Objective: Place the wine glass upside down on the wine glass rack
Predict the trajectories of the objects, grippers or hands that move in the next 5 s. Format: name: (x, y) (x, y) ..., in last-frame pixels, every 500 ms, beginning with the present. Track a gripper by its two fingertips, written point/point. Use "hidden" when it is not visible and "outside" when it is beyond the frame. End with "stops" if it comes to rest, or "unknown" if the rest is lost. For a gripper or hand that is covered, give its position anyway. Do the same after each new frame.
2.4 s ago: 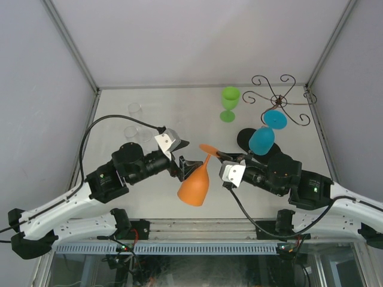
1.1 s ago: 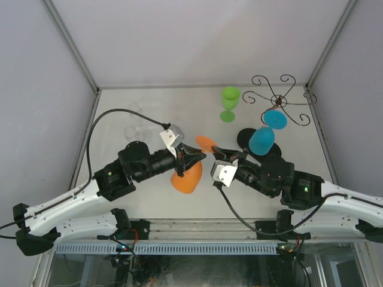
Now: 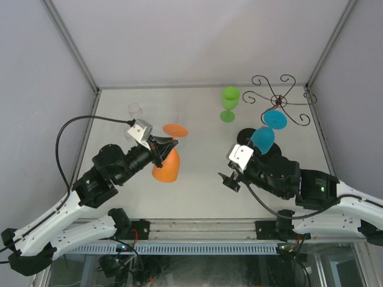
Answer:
orange wine glass: (168, 157) (154, 158) (155, 159) (159, 159) (161, 158) (162, 157) (163, 156) (164, 155) (179, 154) (191, 150) (201, 145)
blue wine glass: (266, 133) (266, 133) (266, 133) (267, 133) (269, 132) (266, 134) (255, 138) (241, 145) (238, 146) stops
wire glass rack with black base: (273, 120) (273, 120) (273, 120) (273, 119) (274, 119) (271, 119) (259, 122) (242, 129) (239, 129) stops
robot's left gripper: (176, 140)/(176, 140) (159, 142)/(159, 142) (163, 142)/(163, 142) (166, 141)/(166, 141) (168, 140)/(168, 140) (168, 140)/(168, 140) (170, 139)/(170, 139) (171, 138)/(171, 138) (184, 138)/(184, 138) (196, 137)/(196, 137) (208, 136)/(208, 136)
robot's right gripper: (219, 171)/(232, 148) (232, 146)/(253, 132) (264, 110)/(284, 108) (274, 99)/(284, 100) (276, 94)/(284, 95) (279, 94)/(279, 94) (261, 99)/(261, 99) (247, 103)/(248, 103) (240, 104)/(241, 104) stops

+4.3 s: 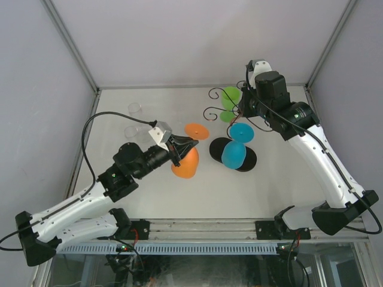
orange wine glass: (189, 152) (198, 147) (206, 144) (211, 139) (213, 134) (212, 127) (206, 126) (201, 132) (206, 134) (210, 132) (212, 124)
robot's left gripper: (197, 139)/(197, 139) (203, 135)/(203, 135) (214, 136)/(214, 136) (219, 131)/(219, 131) (218, 125)/(218, 125) (218, 117)/(218, 117) (212, 113)/(212, 113) (205, 122)/(205, 122) (212, 125)/(212, 125) (205, 122)/(214, 129) (176, 133)/(187, 137)

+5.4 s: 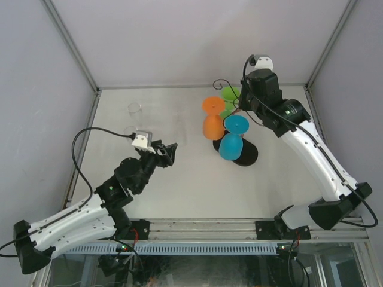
orange wine glass: (214, 118) (199, 111) (193, 108) (196, 108) (201, 109) stops
blue wine glass: (233, 138) (218, 127) (213, 123) (216, 125) (221, 125) stops
wire glass rack with black base: (238, 122) (226, 114) (222, 111) (224, 111) (228, 112) stops
robot's left gripper: (162, 140)/(175, 143) (146, 141)/(161, 142) (135, 142)/(150, 143) (132, 145)/(148, 146) (130, 146)/(146, 147) (129, 147)/(146, 149) (128, 147)/(147, 149) (129, 148)/(148, 150) stops
robot's right gripper: (241, 97)/(242, 97) (224, 86)/(224, 86) (217, 83)/(218, 83) (224, 88)/(227, 88) (223, 86)/(235, 87) (271, 78)/(289, 83) (279, 103)/(296, 111) (253, 109)/(270, 104) (239, 110)/(251, 96) (231, 109)/(242, 95) (226, 104)/(237, 90)

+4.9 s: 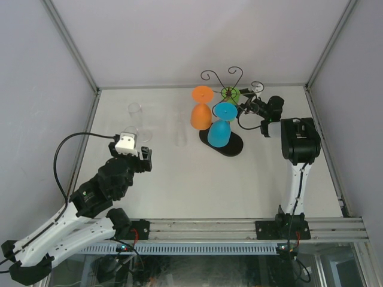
green wine glass: (229, 103) (229, 102) (227, 102) (238, 101) (265, 103) (285, 108) (283, 126) (263, 147) (229, 161) (198, 155) (192, 150)
robot's left gripper: (131, 147)/(151, 150) (132, 147)/(151, 149) (132, 147)/(151, 149) (132, 147)/(151, 150) (134, 147)/(152, 150) (136, 148)/(154, 151) (135, 148)/(153, 150) (135, 149)/(153, 151) (137, 149)/(154, 151) (150, 151)/(164, 155) (157, 153)/(169, 156)
robot's right gripper: (227, 105)/(237, 91) (223, 101)/(233, 87) (224, 99)/(231, 89) (236, 98)/(246, 89) (264, 95)/(278, 90) (284, 100)/(301, 100) (280, 120)/(299, 119) (261, 144)/(277, 140) (224, 156)/(238, 147) (190, 153)/(204, 142) (181, 141)/(196, 128)

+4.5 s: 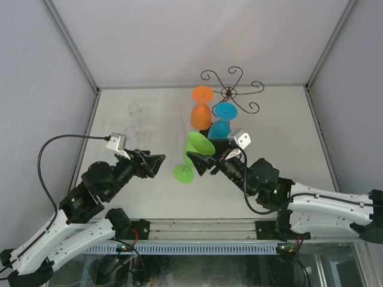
green wine glass: (195, 154) (192, 150) (189, 145) (186, 143) (186, 155) (187, 166) (191, 175) (201, 177) (205, 178) stops
robot's left gripper: (151, 151)/(165, 155) (158, 153)/(169, 155) (165, 151)/(166, 151) (161, 147)/(161, 147) (147, 151)/(147, 151) (153, 150)/(153, 150) (172, 154)/(172, 154) (185, 152)/(185, 152) (189, 154)/(189, 154) stops
robot's right gripper: (188, 152)/(202, 140) (182, 140)/(196, 128) (183, 140)/(197, 127) (184, 150)/(200, 133) (219, 165)/(235, 145) (220, 160)/(236, 144) (213, 167)/(227, 151) (212, 170)/(222, 157) (197, 170)/(203, 161) (191, 167)/(195, 162) (191, 163)/(192, 162)

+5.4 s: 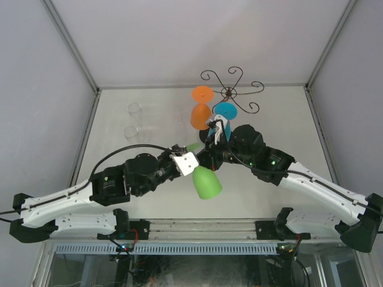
green wine glass: (204, 175) (206, 173) (223, 176) (248, 167) (269, 150) (290, 134) (284, 127) (276, 120) (267, 115) (259, 112) (251, 111)
robot's left gripper: (186, 148)/(191, 157) (174, 141)/(186, 157) (156, 135)/(173, 148) (153, 133)/(170, 143) (157, 139)/(173, 149) (157, 139)/(173, 149) (158, 139)/(174, 149) (158, 141)/(174, 150) (156, 140)/(174, 151) stops
robot's right gripper: (192, 160)/(193, 159) (197, 158)/(198, 157) (216, 161)/(217, 161) (247, 155)/(248, 154) (281, 133)/(282, 133) (295, 122)/(296, 122) (286, 117)/(287, 117) (279, 109)/(279, 109) (270, 105)/(270, 105) (259, 104)/(259, 104) (250, 102)/(250, 102)

